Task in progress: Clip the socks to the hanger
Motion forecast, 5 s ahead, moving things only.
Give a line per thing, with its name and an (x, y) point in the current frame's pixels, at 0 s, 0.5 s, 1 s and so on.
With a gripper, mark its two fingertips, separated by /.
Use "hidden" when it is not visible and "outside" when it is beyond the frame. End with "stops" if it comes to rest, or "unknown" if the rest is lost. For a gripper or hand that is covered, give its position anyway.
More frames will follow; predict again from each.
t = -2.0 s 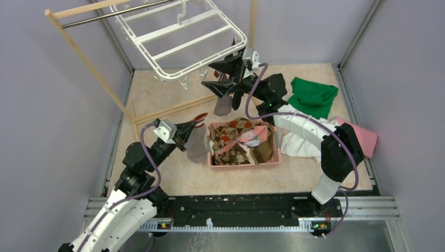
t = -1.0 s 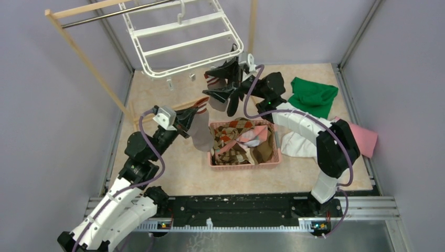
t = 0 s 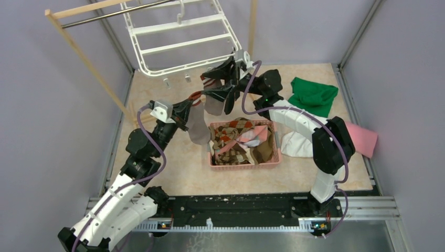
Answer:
grey sock with red striped cuff: (213, 95) (212, 98) (211, 98) (209, 98) (207, 98) (204, 97) (201, 97) stops
black socks: (231, 86) (230, 87) (229, 88) (227, 89) (226, 91) (224, 92) (221, 94) stops
robot's left gripper: (192, 99)/(192, 99) (191, 97)/(191, 97) (189, 96)/(189, 96) (190, 95)/(190, 95) (190, 96)/(190, 96) (189, 98)/(189, 98) (189, 99)/(189, 99) (186, 100)/(186, 100) (191, 102)/(191, 102) (189, 102)/(189, 102) (181, 102)/(187, 105)
robot's right gripper: (201, 90)/(202, 75) (202, 93)/(202, 77) (201, 93)/(200, 79) (199, 93)/(197, 81) (197, 93)/(196, 84) (195, 94)/(194, 85) (195, 91)/(195, 91) (194, 93)/(194, 92) stops

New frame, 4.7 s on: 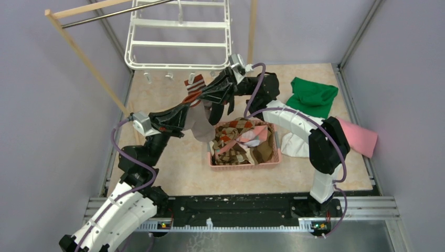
grey sock with red striped cuff: (199, 120) (197, 116) (191, 113) (196, 105) (199, 100) stops
grey sock with red striped cuff: (200, 97) (200, 97) (201, 98) (204, 98) (207, 97) (210, 96) stops
black socks: (220, 95) (220, 94) (222, 93) (225, 91) (228, 89) (231, 87) stops
robot's left gripper: (189, 101)/(189, 101) (156, 106)/(175, 112) (158, 102)/(182, 110) (177, 92)/(199, 101) (175, 99)/(193, 106) (172, 98)/(188, 110) (170, 84)/(183, 94) (174, 78)/(186, 90) (178, 71)/(187, 81) (179, 67)/(189, 78) (183, 66)/(192, 77)
robot's right gripper: (194, 96)/(194, 96) (191, 92)/(191, 92) (182, 94)/(182, 94) (187, 84)/(187, 84) (192, 84)/(193, 84) (197, 80)/(197, 80) stops

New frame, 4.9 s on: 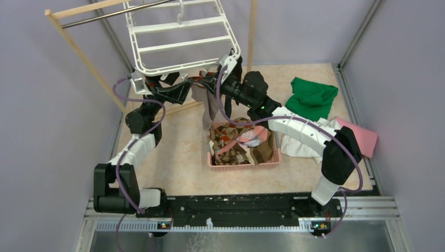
robot's left gripper: (183, 67)/(192, 78) (182, 66)/(190, 76) (184, 66)/(190, 73) (184, 65)/(190, 72) (183, 65)/(189, 72) (183, 65)/(189, 71) stops

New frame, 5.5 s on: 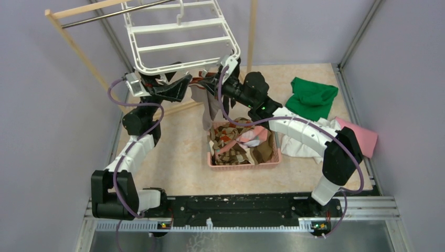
robot's left gripper: (179, 62)/(189, 74) (182, 64)/(191, 75) (184, 65)/(192, 75) (185, 65)/(195, 77) (184, 68)/(196, 81) (184, 68)/(196, 81) (183, 66)/(194, 77) (182, 65)/(192, 75) (181, 66)/(189, 73) (182, 66)/(189, 73) (179, 74)/(193, 86)

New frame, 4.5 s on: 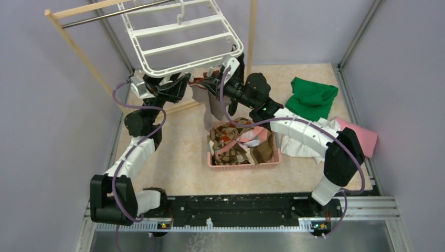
robot's left gripper: (182, 66)/(189, 73) (179, 74)/(193, 86) (172, 97)/(188, 107) (176, 85)/(188, 95) (178, 75)/(191, 85) (175, 71)/(188, 82) (176, 69)/(188, 78) stops

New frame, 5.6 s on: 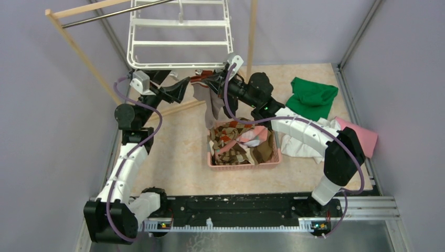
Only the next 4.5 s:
grey sock with red striped cuff: (205, 98) (204, 98) (209, 106) (210, 118) (212, 134) (208, 128) (205, 127) (205, 129) (202, 130) (196, 134)
grey sock with red striped cuff: (212, 95) (212, 95) (210, 96) (210, 96) (205, 96) (201, 96) (196, 97) (196, 97) (199, 96) (201, 96)
black socks: (229, 89) (227, 89) (229, 90) (231, 84) (229, 86) (224, 89) (220, 91) (220, 91) (221, 91) (225, 88)
robot's left gripper: (172, 65)/(188, 76) (171, 69)/(188, 80) (169, 100)/(187, 113) (182, 112)/(194, 125) (188, 107)/(196, 119) (189, 108)/(196, 120) (191, 109)/(197, 118) (190, 107)/(196, 116) (193, 112)/(193, 112) (186, 114)/(186, 114)
robot's right gripper: (202, 78)/(203, 78) (202, 78)/(202, 78) (204, 90)/(204, 90) (209, 106)/(209, 105) (207, 110)/(207, 110) (204, 110)/(204, 109) (202, 109)/(202, 108) (200, 111)/(200, 110) (200, 111)/(200, 111) (200, 112)/(200, 101)

